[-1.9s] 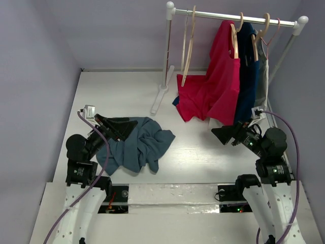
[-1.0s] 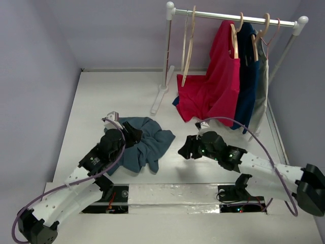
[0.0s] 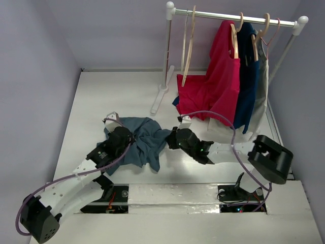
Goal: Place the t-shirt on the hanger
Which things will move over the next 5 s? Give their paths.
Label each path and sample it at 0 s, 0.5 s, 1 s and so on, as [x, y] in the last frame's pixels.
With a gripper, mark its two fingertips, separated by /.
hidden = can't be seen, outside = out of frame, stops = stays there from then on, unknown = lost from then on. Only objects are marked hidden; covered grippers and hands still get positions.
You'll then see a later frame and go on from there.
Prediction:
blue-grey t-shirt: [136, 143] [141, 134] [143, 119] [140, 100] [143, 130] [146, 134] [147, 133] [146, 133] [144, 131] [148, 131] [150, 134]
robot's left gripper: [130, 133]/[131, 133] [125, 113]/[126, 112] [124, 84]/[126, 83] [98, 35]/[100, 34] [109, 99]/[111, 98] [109, 101]/[110, 101] [106, 111]/[121, 101] [124, 144]/[139, 136] [132, 133]/[133, 132] [131, 122]/[132, 121] [122, 127]/[130, 122]
robot's right gripper: [166, 138]/[166, 138] [188, 133]/[188, 133] [193, 138]/[193, 138] [191, 110]/[191, 110] [185, 165]/[185, 165] [175, 177]/[175, 177] [175, 160]/[186, 155] [172, 166]/[182, 162] [171, 155]/[171, 155] [178, 148]/[178, 148] [177, 172]/[180, 170]

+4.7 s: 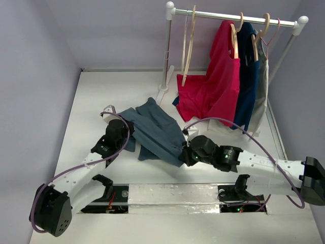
beige plastic hanger: [190, 47] [190, 47] [190, 47] [190, 47] [190, 47] [190, 47] [190, 47] [190, 47] [191, 47] [193, 46] [197, 45]
robot's left gripper: [130, 123]/[131, 122] [122, 126]/[131, 122] [156, 138]/[162, 139] [157, 150]/[161, 151] [158, 151]/[162, 151] [163, 128]/[165, 128] [159, 124]/[165, 126] [161, 127]/[167, 128] stops
robot's right gripper: [179, 157]/[179, 157] [175, 172]/[183, 166] [183, 142]/[193, 141] [185, 139]/[185, 139] [176, 125]/[187, 124] [185, 114]/[187, 114] [196, 40]/[210, 42] [189, 44]/[200, 45] [190, 48]/[199, 49] [193, 50]/[198, 50] [196, 50]/[196, 50]

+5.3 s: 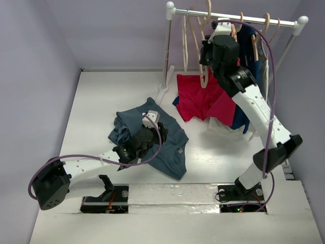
blue-grey t-shirt: [151, 137] [151, 137] [151, 137] [151, 137] [151, 137] [151, 136] [150, 134] [150, 134] [150, 132] [148, 131] [148, 127]
beige plastic hanger: [201, 45] [207, 66] [190, 108] [198, 122] [203, 131] [205, 136] [207, 140] [201, 150] [194, 143] [177, 134] [167, 121]
robot's left gripper: [162, 127]/[167, 129] [165, 129]/[167, 130] [174, 136]/[178, 138] [174, 146]/[178, 148] [173, 142]/[174, 142] [173, 138]/[175, 138] [166, 125]/[167, 125] [165, 123]/[167, 123] [164, 118]/[165, 118] [162, 120]/[163, 120] [157, 121]/[158, 121]
robot's right gripper: [204, 48]/[204, 48] [210, 72]/[210, 72] [196, 114]/[197, 114] [206, 133]/[206, 133] [208, 137]/[208, 137] [210, 141]/[211, 141] [214, 147]/[214, 147] [208, 153]/[208, 153] [202, 148]/[202, 148] [179, 141]/[180, 141] [174, 127]/[175, 127]

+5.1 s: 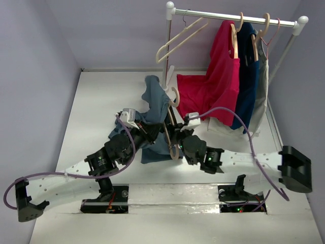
beige plastic hanger: [166, 118] [158, 104] [166, 109] [166, 113] [165, 115] [162, 116] [158, 116] [153, 118] [151, 119] [152, 119] [153, 111]
robot's left gripper: [160, 123]/[161, 123] [157, 128]/[159, 128] [139, 115]/[151, 112] [151, 99]/[163, 97] [159, 99]/[170, 98] [162, 99]/[167, 98] [158, 101]/[161, 100] [151, 103]/[153, 102] [153, 106]/[155, 105] [154, 106]/[156, 105] [154, 98]/[157, 97]
robot's right gripper: [171, 123]/[171, 123] [160, 111]/[161, 111] [170, 122]/[170, 122] [174, 126]/[174, 126] [172, 128]/[172, 128] [167, 129]/[168, 129] [163, 134]/[165, 132] [174, 135]/[174, 135] [165, 144]/[172, 140] [165, 141]/[166, 140] [168, 143]/[168, 143]

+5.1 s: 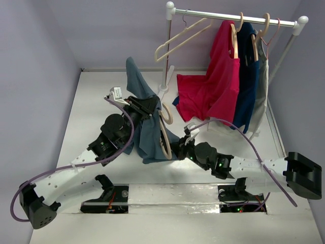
blue-grey t-shirt: [147, 119] [143, 116] [143, 119] [145, 128] [146, 129] [146, 129] [145, 129] [144, 129] [144, 129] [146, 132] [154, 139]
beige plastic hanger: [153, 110] [149, 104] [148, 110] [148, 120] [149, 121] [149, 122] [148, 122] [147, 123] [147, 123] [151, 125] [165, 131]
robot's left gripper: [154, 97]/[156, 96] [147, 85]/[149, 84] [145, 90]/[147, 89] [146, 102]/[148, 101] [148, 105]/[149, 103] [147, 105]/[148, 104] [145, 105]/[147, 103] [146, 107]/[147, 106] [146, 108]/[148, 107] [142, 112]/[149, 107] [128, 99]/[138, 91]
robot's right gripper: [169, 144]/[169, 144] [170, 159]/[170, 159] [169, 159]/[169, 159] [169, 159]/[177, 153] [170, 171]/[180, 162] [164, 168]/[166, 165] [164, 163]/[166, 161] [159, 155]/[162, 153] [158, 151]/[161, 149] [166, 150]/[166, 149] [182, 158]/[182, 158]

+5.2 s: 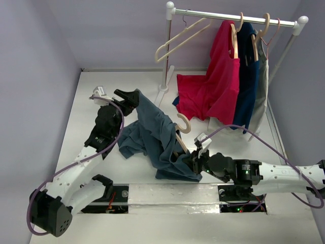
blue-grey t-shirt: [156, 141] [156, 141] [156, 141] [156, 142] [156, 142] [156, 142] [161, 144] [168, 145] [175, 138] [186, 116] [195, 94]
beige plastic hanger: [170, 133] [169, 134] [169, 134] [169, 135] [169, 135] [171, 136] [178, 133] [186, 127] [196, 110] [206, 81] [214, 53]
robot's left gripper: [127, 99]/[138, 91] [134, 94]/[142, 89] [134, 92]/[135, 91] [131, 98]/[140, 92] [137, 93]/[138, 92] [120, 91]/[121, 90] [98, 90]/[99, 89] [99, 101]/[106, 95] [135, 106]/[147, 105] [144, 113]/[161, 117] [142, 116]/[159, 120]
robot's right gripper: [182, 159]/[183, 158] [181, 161]/[182, 161] [182, 161]/[183, 160] [183, 160]/[183, 160] [182, 161]/[183, 160] [184, 161]/[185, 161] [197, 154]/[198, 153] [197, 150]/[198, 150] [201, 132]/[202, 132] [210, 95]/[211, 95] [215, 71]/[216, 71]

